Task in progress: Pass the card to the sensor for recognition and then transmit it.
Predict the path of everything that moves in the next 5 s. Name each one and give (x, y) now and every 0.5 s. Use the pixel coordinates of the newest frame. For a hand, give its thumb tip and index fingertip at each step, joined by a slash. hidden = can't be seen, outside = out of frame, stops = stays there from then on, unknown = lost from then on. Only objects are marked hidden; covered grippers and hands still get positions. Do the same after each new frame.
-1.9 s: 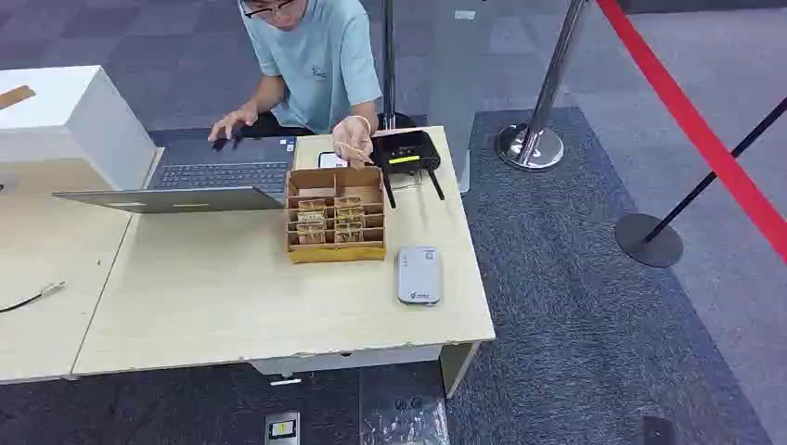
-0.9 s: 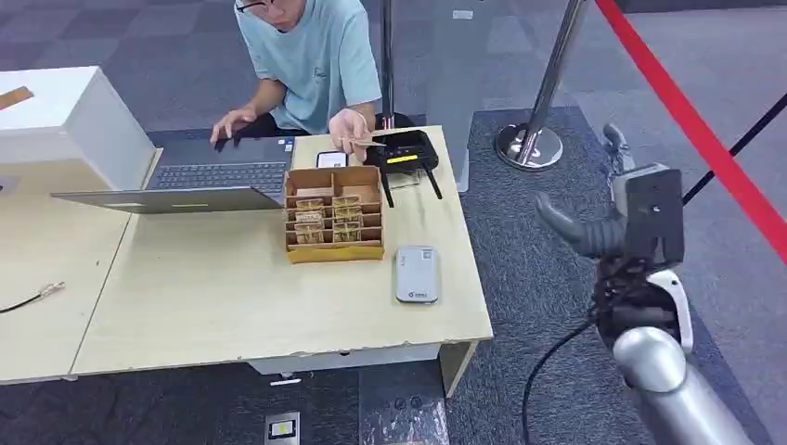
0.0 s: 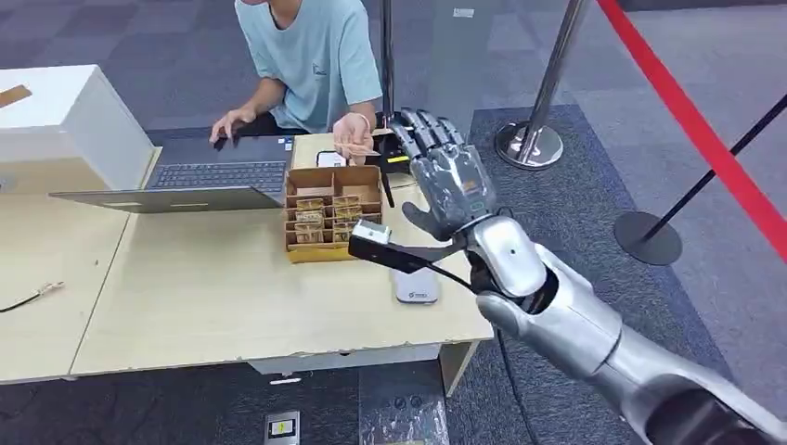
small yellow card: (360, 150) (357, 161) (356, 173) (355, 185) (354, 197) (379, 209) (404, 221) (429, 234) (427, 256) (422, 259) (415, 251)
light grey card reader: (417, 274) (417, 274) (417, 274) (417, 274) (417, 274) (417, 274) (417, 274) (417, 274) (401, 295) stops
grey robot hand: (406, 208)/(393, 124) (374, 225)/(358, 150) (369, 222)/(357, 161) (364, 220)/(356, 171) (359, 218)/(355, 182) (381, 227)/(379, 196) (403, 236)/(402, 210) (424, 245)/(425, 224) (422, 263)/(424, 247) (418, 266)/(419, 251) (412, 258)/(412, 243)
human hand on the left: (250, 122)/(229, 136) (250, 120)/(230, 135) (245, 115)/(227, 127) (240, 110)/(223, 120) (235, 104)/(220, 112) (239, 105)/(224, 115) (243, 106)/(228, 118) (247, 107)/(231, 120) (246, 104)/(230, 117) (241, 100)/(225, 112) (251, 103)/(235, 115)
human hand on the right: (354, 143)/(358, 159) (347, 152)/(358, 165) (346, 163)/(358, 174) (345, 174)/(359, 183) (344, 184)/(359, 192) (323, 126)/(333, 128) (302, 68)/(307, 64) (280, 10)/(280, 0) (290, 7)/(295, 0) (277, 25)/(273, 30) (290, 81)/(284, 94)

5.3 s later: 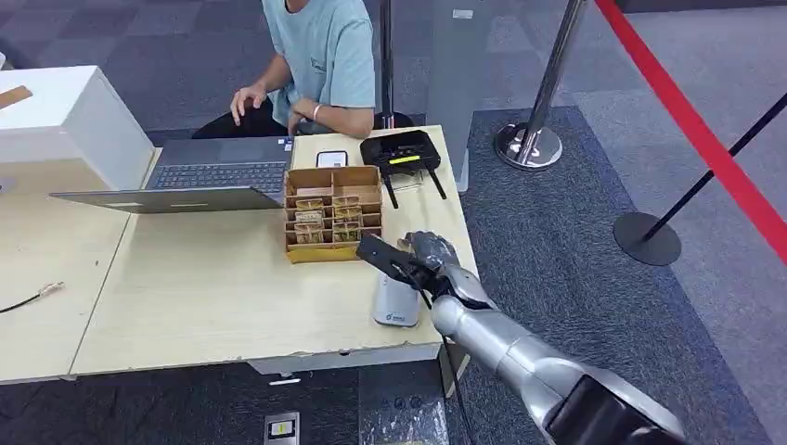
small yellow card: (411, 246) (381, 195) (338, 160) (334, 135) (360, 128) (395, 123) (401, 121) (397, 120) (392, 120) stops
grey robot hand: (408, 253)/(408, 238) (379, 207)/(378, 189) (338, 173)/(336, 151) (335, 147)/(333, 126) (360, 139)/(359, 120) (395, 133)/(396, 114) (401, 131)/(402, 112) (397, 130)/(398, 112) (392, 130)/(393, 112) stops
human hand on the left: (257, 106)/(241, 117) (257, 106)/(242, 117) (258, 94)/(245, 105) (252, 80)/(241, 93) (245, 72)/(233, 85) (259, 91)/(254, 101) (270, 110)/(264, 118) (272, 115)/(266, 123) (272, 118)/(266, 125) (256, 130)/(246, 136) (262, 129)/(253, 135)
human hand on the right: (298, 116)/(290, 133) (291, 116)/(283, 133) (306, 127)/(310, 142) (315, 151)/(324, 163) (315, 155)/(326, 166) (312, 162)/(327, 166) (311, 163)/(327, 166) (312, 163)/(328, 165) (312, 162)/(328, 165) (312, 162)/(328, 165) (319, 140)/(331, 146)

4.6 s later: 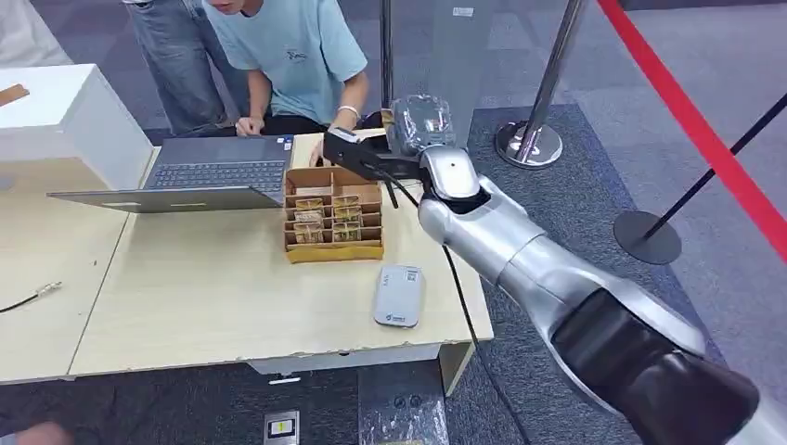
small yellow card: (392, 117) (390, 116) (390, 120) (395, 128) (335, 102) hidden hidden hidden hidden hidden (341, 157)
grey robot hand: (392, 127)/(395, 108) (390, 126)/(392, 107) (390, 130)/(392, 111) (395, 138)/(397, 120) (399, 146)/(404, 107) (409, 169)/(425, 110) (392, 185)/(405, 128) (368, 198)/(373, 148) (354, 211)/(354, 173) (365, 214)/(368, 192) (364, 219)/(368, 198)
human hand on the right: (312, 162)/(328, 165) (321, 134)/(332, 141) (348, 121)/(352, 138) (388, 128)/(385, 156) (344, 104)/(341, 120) (329, 126)/(331, 135) (327, 136)/(332, 145) (326, 140)/(332, 150) (325, 141)/(333, 154) (325, 138)/(332, 149) (327, 154)/(334, 161)

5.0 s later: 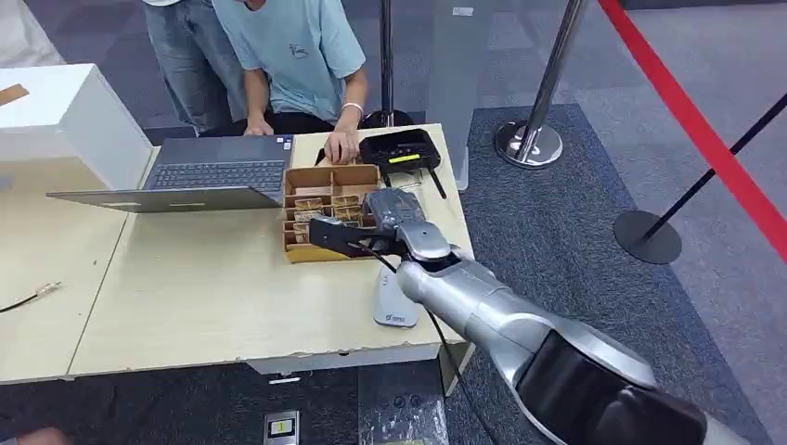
cardboard organizer box: (334, 215) (334, 214) (333, 214) (333, 214) (333, 214) (333, 216) (332, 224) (331, 231) stops
grey robot hand: (364, 219)/(368, 198) (359, 228)/(361, 208) (357, 226)/(358, 206) (357, 218)/(359, 198) (357, 212)/(359, 191) (352, 214)/(354, 193) (352, 218)/(355, 199) (354, 223)/(357, 204) (351, 233)/(354, 214) (348, 243)/(350, 224) (344, 247)/(347, 228)
human hand on the left: (271, 132)/(261, 139) (271, 132)/(261, 139) (271, 132)/(261, 139) (271, 132)/(261, 139) (271, 132)/(261, 139) (271, 132)/(261, 139) (271, 132)/(261, 139) (271, 132)/(261, 139) (271, 132)/(261, 139) (271, 132)/(261, 139) (233, 126)/(231, 138)
human hand on the right: (327, 154)/(334, 161) (324, 153)/(334, 160) (323, 152)/(333, 160) (323, 152)/(333, 160) (323, 152)/(333, 159) (325, 153)/(334, 160) (330, 169)/(340, 177) (326, 173)/(334, 181) (313, 169)/(320, 178) (300, 165)/(306, 175) (334, 148)/(334, 167)

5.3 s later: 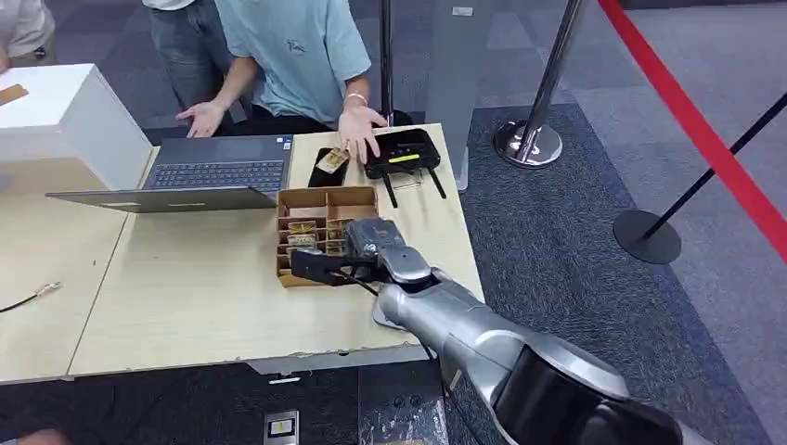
grey robot hand: (344, 250)/(348, 230) (343, 253)/(346, 234) (333, 237)/(335, 217) (322, 233)/(324, 213) (317, 249)/(320, 228) (319, 250)/(322, 230) (326, 240)/(329, 221) (323, 242)/(327, 223) (318, 247)/(321, 228) (312, 252)/(316, 232) (322, 254)/(326, 235)
human hand on the right: (385, 122)/(378, 155) (374, 145)/(364, 177) (372, 150)/(361, 181) (371, 153)/(359, 182) (368, 147)/(355, 174) (366, 120)/(350, 143) (363, 144)/(350, 172) (348, 150)/(342, 176) (330, 151)/(331, 174) (311, 152)/(320, 171) (312, 155)/(320, 172)

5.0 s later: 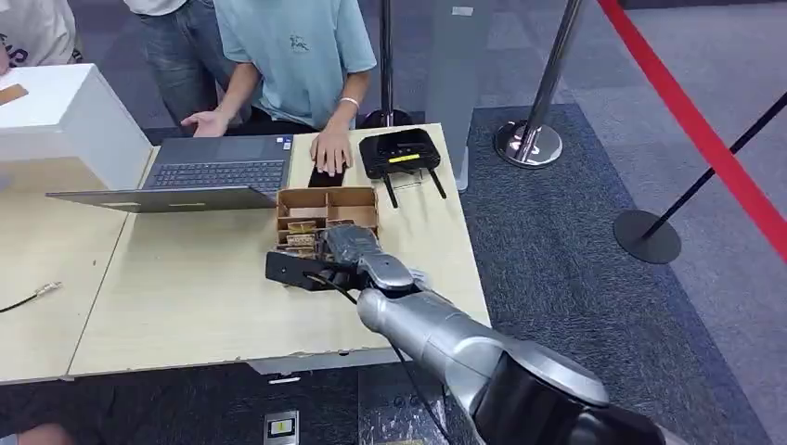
cardboard organizer box: (327, 236) (326, 242) (324, 248) (323, 251) stops
grey robot hand: (322, 254)/(326, 235) (331, 250)/(335, 230) (340, 245)/(344, 226) (343, 246)/(348, 227) (341, 249)/(346, 231) (337, 251)/(342, 232) (328, 237)/(332, 218) (322, 230)/(325, 211) (321, 233)/(325, 214) (326, 243)/(330, 223) (332, 253)/(336, 234)
human hand on the left: (182, 122)/(193, 141) (183, 121)/(193, 141) (184, 121)/(193, 140) (185, 120)/(193, 140) (186, 120)/(193, 140) (188, 119)/(193, 139) (185, 114)/(189, 137) (193, 119)/(198, 138) (208, 131)/(216, 141) (225, 134)/(216, 140) (231, 134)/(218, 140)
human hand on the right: (312, 155)/(320, 172) (301, 175)/(310, 186) (289, 195)/(300, 201) (295, 191)/(307, 201) (303, 182)/(316, 198) (304, 180)/(317, 198) (296, 155)/(306, 174) (284, 100)/(289, 111) (274, 36)/(272, 35) (295, 21)/(301, 5) (298, 17)/(296, 2)

